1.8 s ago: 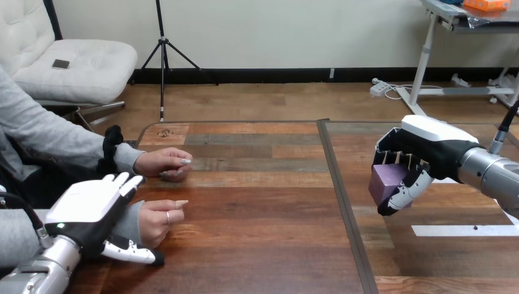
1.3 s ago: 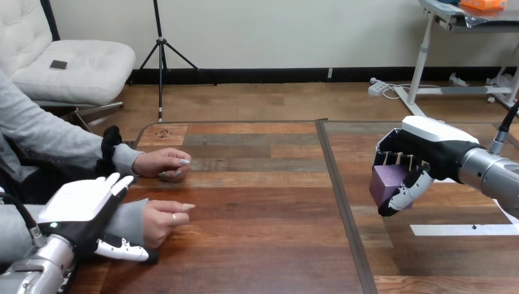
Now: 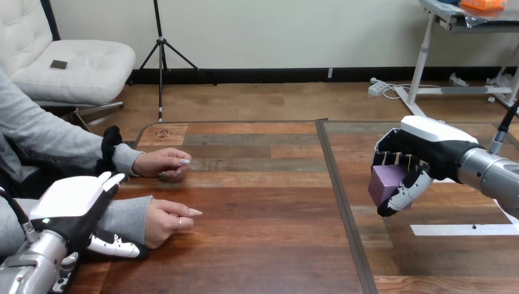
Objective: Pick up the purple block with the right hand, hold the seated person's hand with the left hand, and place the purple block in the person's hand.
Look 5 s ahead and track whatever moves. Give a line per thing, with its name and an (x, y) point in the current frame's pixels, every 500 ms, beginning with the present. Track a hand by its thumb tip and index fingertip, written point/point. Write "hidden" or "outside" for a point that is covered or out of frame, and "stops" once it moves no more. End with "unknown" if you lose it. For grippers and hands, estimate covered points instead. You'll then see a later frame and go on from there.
left robot hand: (147, 253)/(126, 177) (142, 250)/(131, 182) (137, 247)/(133, 190) (134, 245)/(131, 196) (134, 245)/(129, 197) stops

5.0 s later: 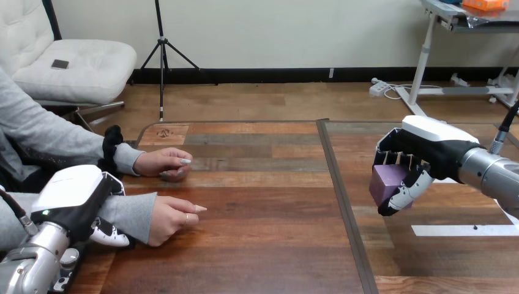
purple block: (390, 187) (390, 187) (390, 187) (390, 187) (390, 186) (390, 185) (384, 187) (378, 185) (373, 181) (356, 177) (340, 174)
left robot hand: (134, 244)/(125, 197) (134, 244)/(125, 197) (134, 244)/(125, 197) (134, 244)/(126, 197) (138, 244)/(129, 197) (143, 242)/(133, 196) (150, 235)/(139, 188) (159, 227)/(147, 180) (165, 223)/(153, 176) (171, 222)/(158, 175) (176, 221)/(163, 175)
right robot hand: (379, 211)/(375, 171) (379, 211)/(375, 171) (379, 211)/(375, 171) (379, 211)/(375, 171) (379, 210)/(376, 171) (379, 210)/(375, 170) (373, 211)/(370, 170) (368, 209)/(364, 169) (362, 205)/(359, 165) (345, 201)/(343, 160) (329, 199)/(327, 158)
human hand on the right: (206, 209)/(194, 223) (205, 204)/(195, 220) (204, 197)/(212, 218) (203, 188)/(221, 224) (206, 186)/(224, 231) (210, 185)/(228, 235) (217, 174)/(237, 223) (226, 168)/(248, 212) (231, 174)/(258, 205) (231, 180)/(264, 197) (231, 184)/(269, 190)

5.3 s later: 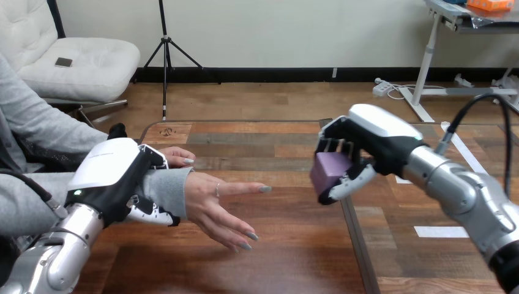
purple block: (331, 175) (310, 181) (292, 190) (279, 199) (269, 202) (259, 198) (255, 190) (253, 184) (252, 182) (251, 178) (252, 176)
left robot hand: (178, 221)/(166, 175) (185, 215)/(171, 169) (191, 209)/(176, 162) (195, 204)/(181, 158) (198, 203)/(183, 157) (199, 202)/(185, 156) (201, 200)/(187, 154) (204, 196)/(191, 151) stops
right robot hand: (320, 200)/(318, 158) (299, 207)/(296, 165) (282, 217)/(280, 171) (270, 227)/(267, 179) (261, 231)/(257, 183) (253, 228)/(247, 179) (249, 217)/(244, 168) (248, 208)/(238, 161) (249, 204)/(238, 158) (249, 200)/(238, 155) (250, 199)/(238, 153)
human hand on the right: (233, 186)/(271, 189) (237, 182)/(274, 181) (243, 182)/(281, 173) (247, 185)/(287, 173) (253, 179)/(287, 184) (266, 166)/(285, 197) (267, 169)/(285, 199) (270, 168)/(288, 195) (271, 168)/(289, 196) (272, 166)/(289, 197) (271, 164)/(288, 196)

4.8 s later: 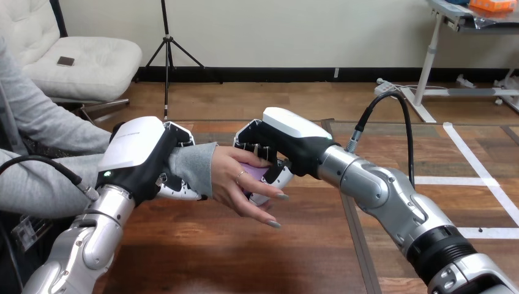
purple block: (251, 177) (252, 175) (254, 174) (256, 170) (257, 168) (259, 168) (260, 172) (259, 183) (255, 188) (250, 190) (233, 197)
left robot hand: (206, 196)/(193, 150) (207, 196)/(194, 150) (208, 196)/(195, 149) (211, 194)/(199, 149) (216, 193)/(206, 146) (218, 194)/(209, 145) (218, 198)/(211, 147) (211, 209)/(206, 157) (204, 215)/(199, 162) (200, 216)/(193, 162) (201, 220)/(186, 159)
right robot hand: (249, 200)/(238, 153) (251, 198)/(238, 151) (252, 197)/(240, 149) (253, 192)/(242, 146) (248, 181)/(247, 143) (248, 170)/(253, 142) (253, 161)/(260, 145) (273, 153)/(276, 149) (290, 149)/(293, 150) (304, 143)/(303, 146) (328, 143)/(314, 149)
human hand on the right: (271, 165)/(288, 197) (272, 162)/(287, 196) (273, 159)/(287, 197) (274, 155)/(288, 189) (274, 148)/(275, 173) (274, 145)/(268, 171) (274, 146)/(268, 180) (272, 159)/(270, 188) (268, 163)/(285, 187) (260, 168)/(285, 192) (244, 184)/(264, 204)

